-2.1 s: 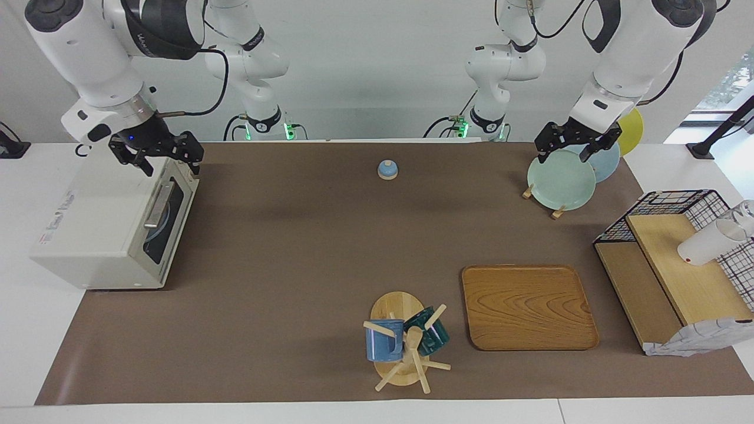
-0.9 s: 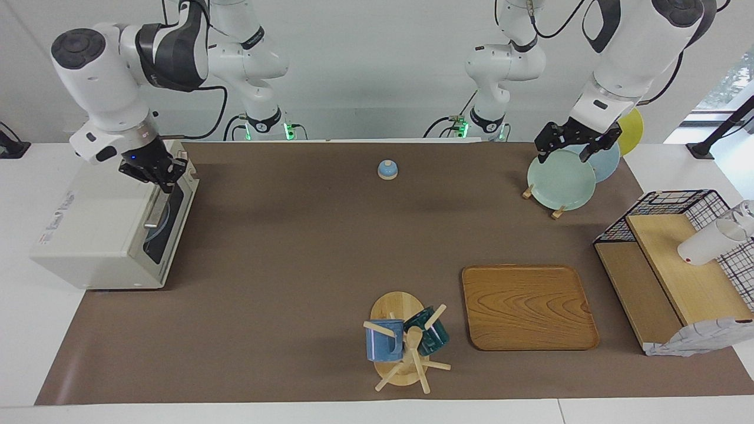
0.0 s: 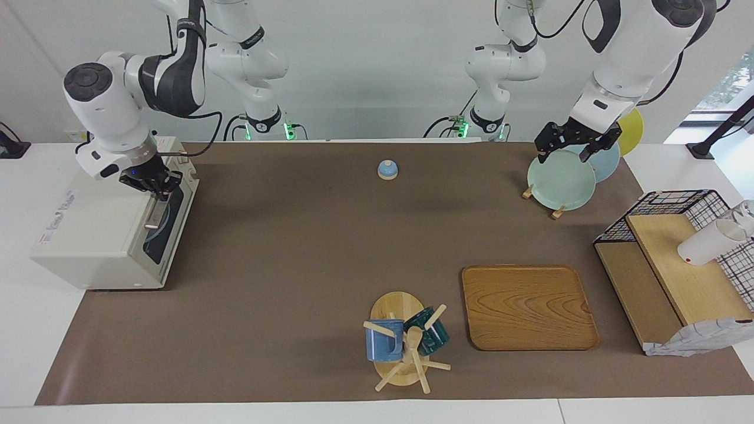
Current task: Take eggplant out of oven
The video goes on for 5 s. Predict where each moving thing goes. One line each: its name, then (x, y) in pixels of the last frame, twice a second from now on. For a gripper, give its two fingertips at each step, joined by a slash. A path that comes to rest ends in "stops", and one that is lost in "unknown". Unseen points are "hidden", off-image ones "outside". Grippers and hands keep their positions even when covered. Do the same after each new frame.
toaster oven door: (168, 220) (184, 227) (201, 235) stops
light blue plate: (151, 220) (151, 220) (160, 219) (167, 220) (169, 221) (171, 223) (173, 225) (221, 218) (316, 209) (370, 220) (375, 223)
dark purple eggplant: hidden (147, 217) (162, 216) (172, 217) (174, 219) (177, 221) (180, 224) (223, 217) (308, 215) (366, 221) (379, 218)
robot's right gripper: (163, 198)/(163, 198) (202, 208)/(203, 208) (235, 228)/(235, 228) (240, 233)/(240, 233) (241, 227)/(246, 226) (193, 219)/(211, 219) (204, 225)/(213, 225) (247, 210)/(248, 210) (349, 200)/(350, 199) (406, 213)/(407, 213) (402, 211)/(414, 210)

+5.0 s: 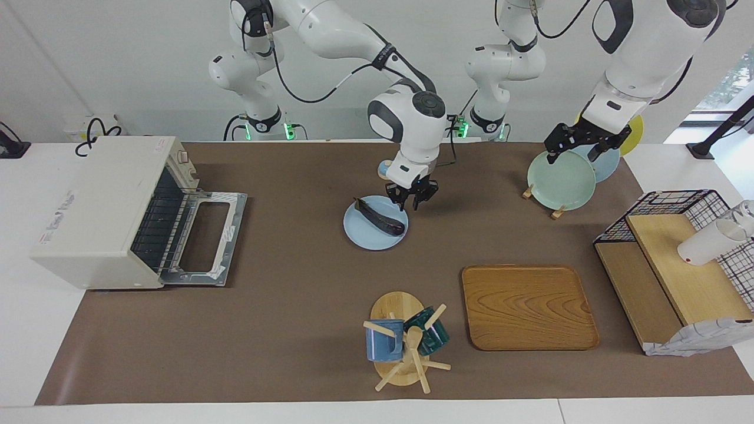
toaster oven door: (205, 238) (205, 238) (205, 238) (205, 238) (192, 232) (174, 222) stops
dark purple eggplant: (379, 218) (379, 220) (379, 219) (379, 219) (379, 220) (383, 221) (414, 227) (512, 256) (530, 292) (530, 299) (530, 299)
robot's left gripper: (554, 160)/(592, 157) (517, 168)/(552, 161) (420, 202)/(446, 186) (378, 234)/(396, 214) (374, 238)/(391, 218) (379, 234)/(386, 227) (412, 240)/(421, 233) (511, 266)/(522, 263) (528, 304)/(539, 301) (525, 306)/(543, 304) (540, 279)/(574, 274)
robot's right gripper: (401, 211)/(413, 210) (295, 216)/(296, 216) (247, 228)/(248, 228) (241, 230)/(241, 230) (238, 225)/(238, 225) (165, 198)/(165, 197) (167, 195)/(167, 195) (195, 188)/(216, 186) (169, 185)/(211, 182) (162, 183)/(203, 181) (157, 182)/(198, 181)

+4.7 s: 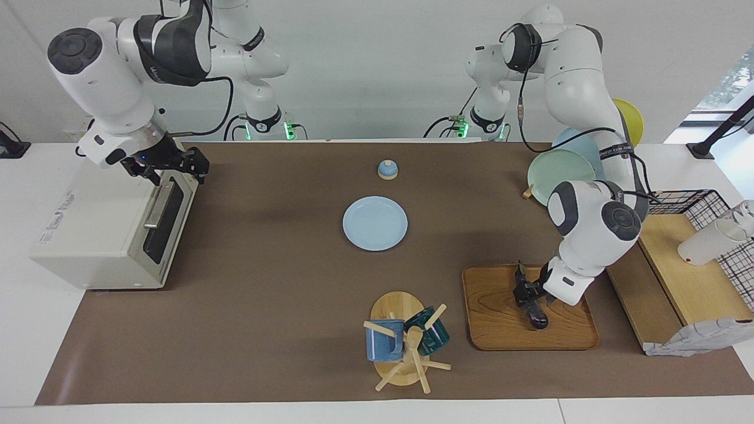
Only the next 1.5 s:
robot's left gripper: (523, 303)/(549, 300) (555, 249)/(589, 244) (567, 176)/(604, 172) (550, 162)/(585, 158)

